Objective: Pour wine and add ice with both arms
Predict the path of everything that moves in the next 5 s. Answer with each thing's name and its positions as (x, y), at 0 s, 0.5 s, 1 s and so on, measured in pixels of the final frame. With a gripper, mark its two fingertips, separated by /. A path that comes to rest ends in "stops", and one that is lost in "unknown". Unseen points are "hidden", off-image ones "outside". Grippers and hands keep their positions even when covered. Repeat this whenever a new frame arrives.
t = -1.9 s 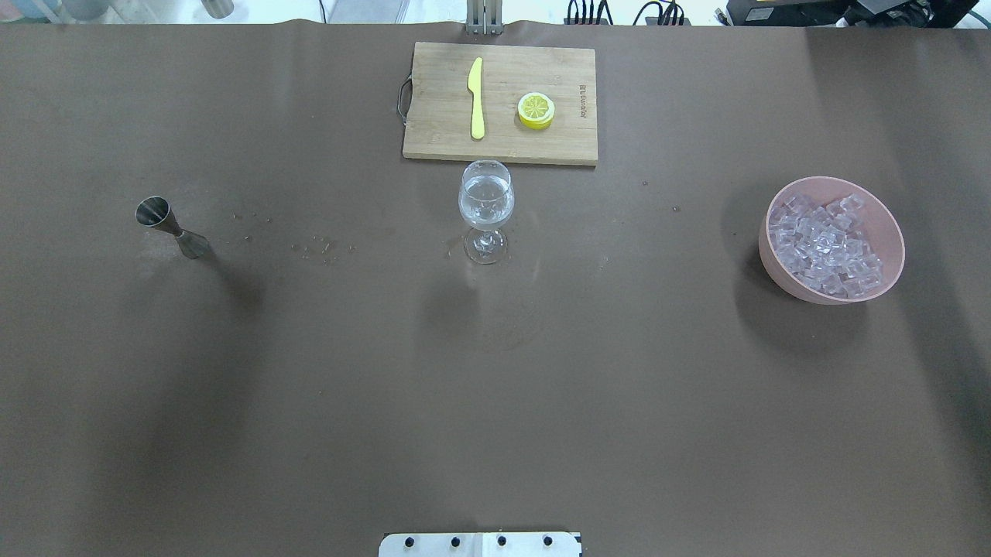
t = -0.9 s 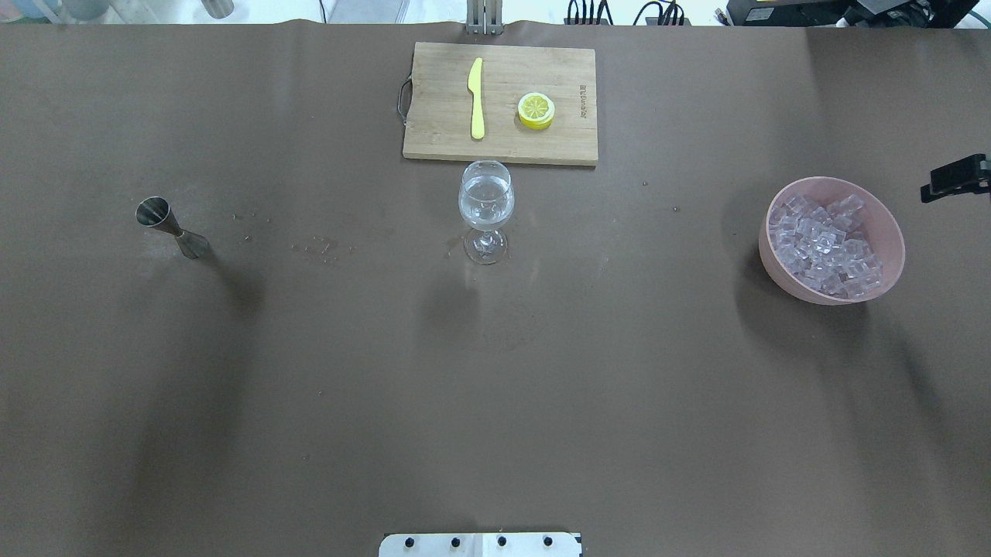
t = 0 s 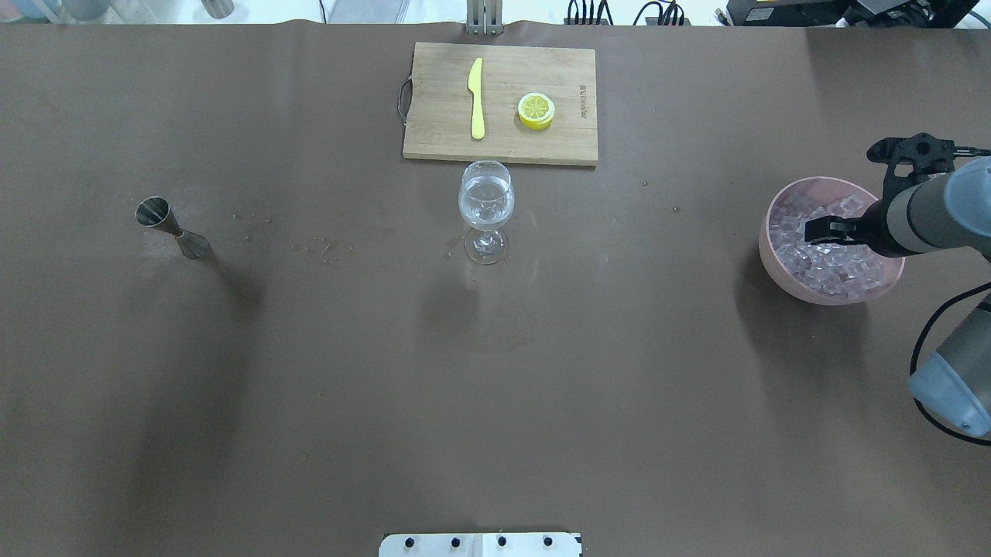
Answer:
robot's right gripper: (812, 241)/(875, 245) (810, 248)/(855, 249) (812, 242)/(827, 243) (772, 189)/(788, 189) (677, 157)/(692, 160) (569, 162)/(584, 167) (504, 171)/(520, 176) (481, 180)/(498, 184) stops

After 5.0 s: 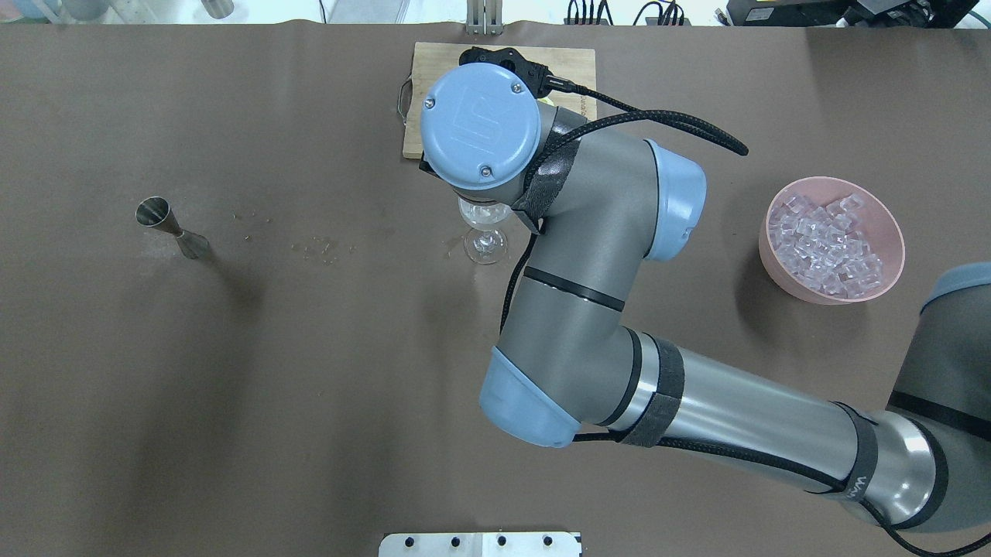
robot's right gripper: (476, 180)/(498, 186) (454, 174)/(520, 190) (466, 158)/(536, 174) (590, 142)/(662, 147) (790, 143)/(860, 129) (954, 199)/outside outside outside outside stops

